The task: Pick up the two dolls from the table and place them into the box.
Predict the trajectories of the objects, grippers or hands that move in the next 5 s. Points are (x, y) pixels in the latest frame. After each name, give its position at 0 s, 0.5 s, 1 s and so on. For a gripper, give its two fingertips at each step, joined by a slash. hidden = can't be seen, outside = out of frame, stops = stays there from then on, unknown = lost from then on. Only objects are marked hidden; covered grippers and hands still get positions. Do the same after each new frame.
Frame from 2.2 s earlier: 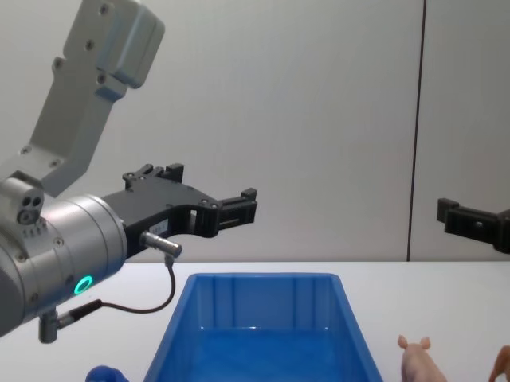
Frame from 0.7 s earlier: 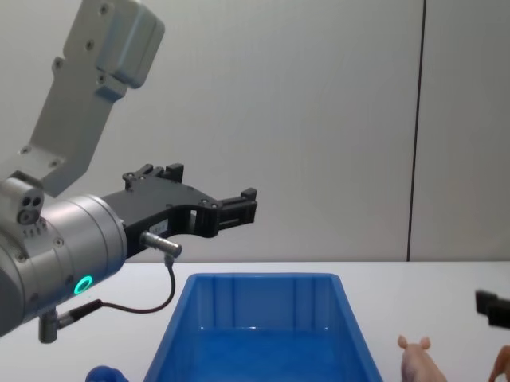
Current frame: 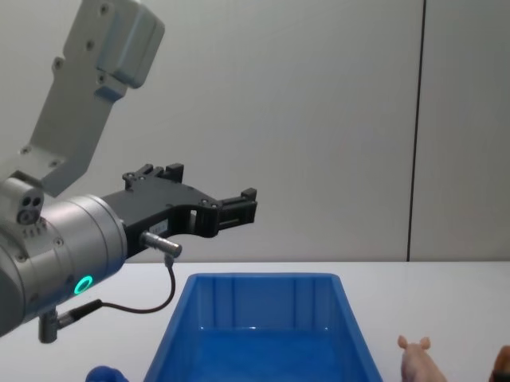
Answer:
brown toy lion: (505, 368) (504, 355) (501, 334) (461, 252) (375, 222) (255, 348) (234, 343) stops
right gripper: (496, 377)/(508, 354) outside (502, 349)/(508, 334) (447, 261)/(477, 247) (360, 233)/(392, 220) (296, 250)/(341, 234) (299, 263)/(355, 242) (347, 284)/(404, 262) (382, 329)/(442, 304) (400, 365)/(458, 341) (405, 380)/(441, 368)

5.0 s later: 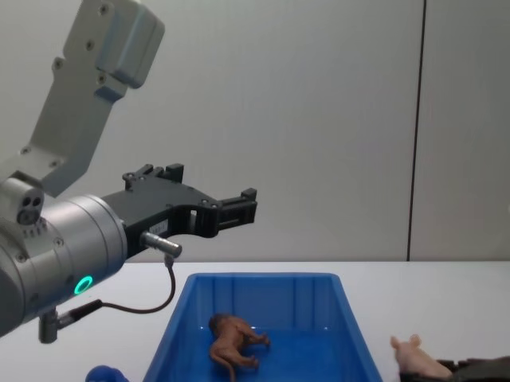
pink toy pig: (419, 366) (416, 325) (394, 274) (340, 246) (280, 354) (286, 357) stops
left gripper: (250, 197)/(176, 172) (250, 197)/(176, 172) (250, 197)/(176, 172) (250, 197)/(176, 172) (250, 197)/(176, 172) (244, 201)/(170, 176) (215, 224)/(140, 198) (185, 247)/(110, 220) (121, 323)/(45, 293) (114, 375)/(41, 349) (132, 380)/(60, 374)
right gripper: (405, 380)/(441, 368) (407, 336)/(441, 325) (388, 282)/(421, 272) (339, 232)/(374, 221) (301, 251)/(348, 237) (327, 247)/(383, 229) (358, 240)/(413, 222) (388, 234)/(444, 214) (392, 233)/(447, 213) stops

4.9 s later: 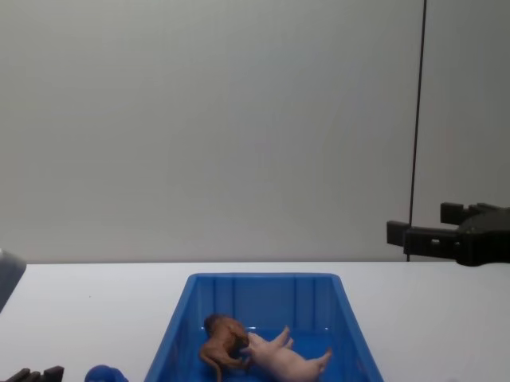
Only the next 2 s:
round blue toy: (106, 379) (106, 379) (106, 368) (138, 288) (213, 244)
left gripper: (129, 380)/(56, 374) (143, 380)/(77, 374) (129, 378)/(88, 363) (159, 297)/(120, 283) (235, 255)/(192, 231)

